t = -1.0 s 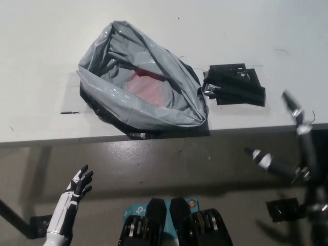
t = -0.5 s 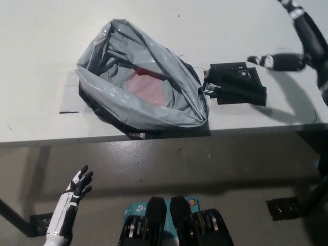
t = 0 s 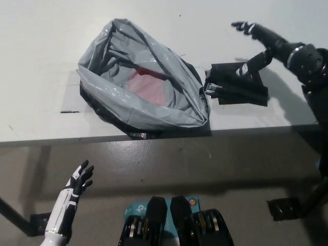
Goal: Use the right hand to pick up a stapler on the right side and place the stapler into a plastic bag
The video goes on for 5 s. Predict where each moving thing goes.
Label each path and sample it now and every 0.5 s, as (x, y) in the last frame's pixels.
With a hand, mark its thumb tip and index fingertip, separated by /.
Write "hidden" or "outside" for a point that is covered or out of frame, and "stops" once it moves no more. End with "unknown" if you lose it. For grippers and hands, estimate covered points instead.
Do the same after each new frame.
black stapler: (235, 88) (235, 88) (235, 88) (237, 85) (236, 54) (218, 6) (170, 15) (130, 51) (148, 89) stops
gray plastic bag: (141, 81) (141, 81) (141, 81) (141, 81) (141, 81) (141, 81) (141, 81) (141, 81) (150, 83) (149, 78) (155, 78)
left hand: (84, 174)/(87, 161) (84, 173)/(88, 160) (90, 177)/(89, 160) (102, 186)/(91, 161) (99, 186)/(91, 160) (99, 183)/(91, 160) (90, 179)/(91, 160) (91, 178)/(91, 158) (93, 175)/(92, 155) stops
right hand: (237, 74)/(234, 24) (232, 113)/(225, 71) (229, 107)/(233, 72) (228, 92)/(243, 71) (230, 57)/(248, 44) (223, 6)/(245, 1) outside (122, 59)/(137, 35) (130, 83)/(133, 39) (125, 62)/(130, 13) (127, 5)/(153, 0)

